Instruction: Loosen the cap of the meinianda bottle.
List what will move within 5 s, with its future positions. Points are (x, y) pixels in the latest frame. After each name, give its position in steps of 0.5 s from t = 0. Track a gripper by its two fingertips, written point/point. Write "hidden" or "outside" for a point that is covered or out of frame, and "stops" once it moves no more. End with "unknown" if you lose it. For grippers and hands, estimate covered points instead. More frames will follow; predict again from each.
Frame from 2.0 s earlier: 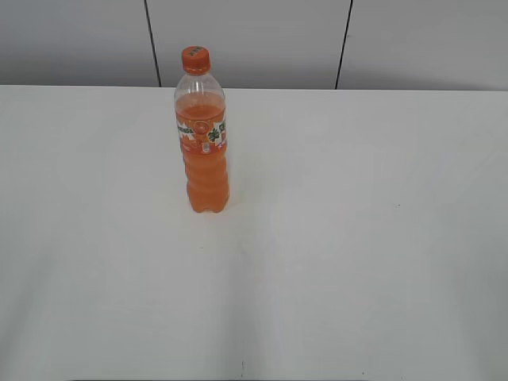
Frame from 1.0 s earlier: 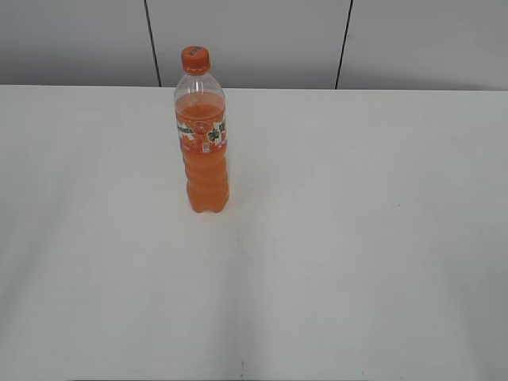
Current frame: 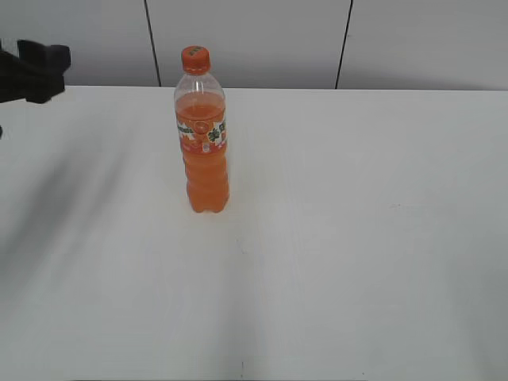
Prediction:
orange soda bottle: (202, 137) (202, 137) (202, 137) (202, 137) (202, 137) (202, 137) (202, 137) (202, 136) (202, 136) (208, 141) (239, 157)
robot's left gripper: (9, 41)/(55, 49) (66, 109)/(106, 119) (132, 175)/(160, 194) (152, 169)/(178, 191) (164, 153)/(192, 176) (187, 156)/(210, 178) (198, 151)/(220, 173) (212, 149)/(234, 170) (217, 153)/(231, 168) (224, 160)/(236, 178) (248, 171)/(254, 195)

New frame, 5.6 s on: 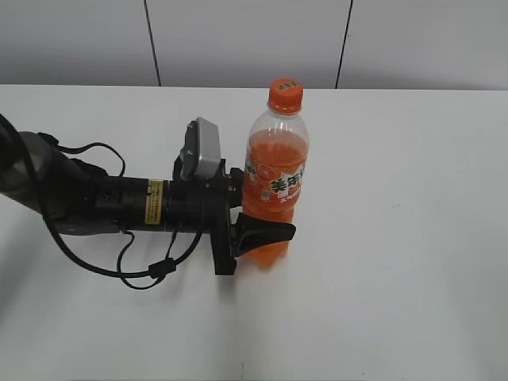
orange soda bottle: (275, 175) (283, 185) (282, 187) stops
robot's left gripper: (288, 204)/(293, 229) (296, 214)/(301, 239) stops
robot's right gripper: outside outside outside outside outside outside outside outside (359, 52)/(415, 68) (283, 76)/(339, 89) (279, 88)/(330, 97)

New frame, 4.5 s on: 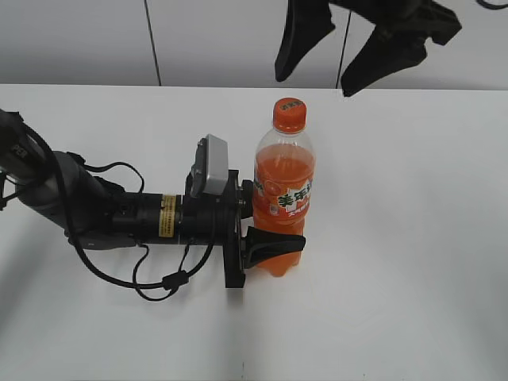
robot's right gripper: (281, 78)/(337, 91) (279, 88)/(330, 97) (266, 103)/(315, 109) (265, 95)/(315, 97) (257, 112)/(304, 110) (267, 111)/(304, 108) (265, 112)/(302, 108) (273, 122)/(309, 117) (269, 108)/(306, 104) (270, 116)/(306, 111) (269, 112)/(302, 108)

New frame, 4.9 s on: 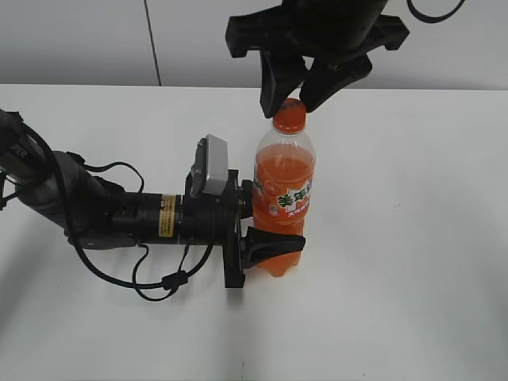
robot's right gripper: (269, 110)/(302, 106) (273, 121)/(302, 117) (278, 125)/(297, 113) (291, 129)/(289, 107) (294, 131)/(276, 110) (290, 139)/(271, 104) (243, 63)/(274, 32) (261, 74)/(309, 67) (266, 93)/(311, 83) (271, 119)/(313, 106) (276, 117)/(308, 108)

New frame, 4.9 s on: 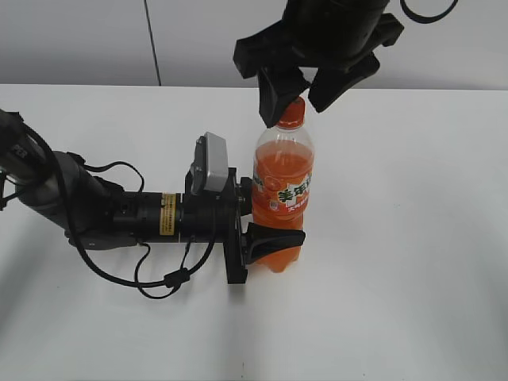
robot's right gripper: (273, 118)/(311, 107) (280, 117)/(300, 107) (288, 123)/(290, 102) (298, 123)/(283, 102) (300, 122)/(280, 103) (295, 130)/(269, 97) (294, 106)/(286, 59) (294, 69)/(343, 55) (268, 95)/(318, 90) (267, 98)/(317, 92) (263, 104)/(313, 98)

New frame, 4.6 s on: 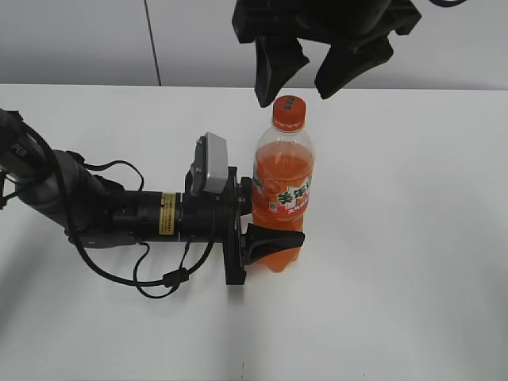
robot's right gripper: (267, 98)/(317, 92) (263, 104)/(313, 98) (266, 113)/(314, 104) (276, 114)/(303, 108) (278, 117)/(296, 105) (285, 124)/(286, 103) (292, 125)/(280, 103) (294, 125)/(279, 104) (291, 126)/(274, 105) (287, 134)/(266, 95) (255, 87)/(289, 65)

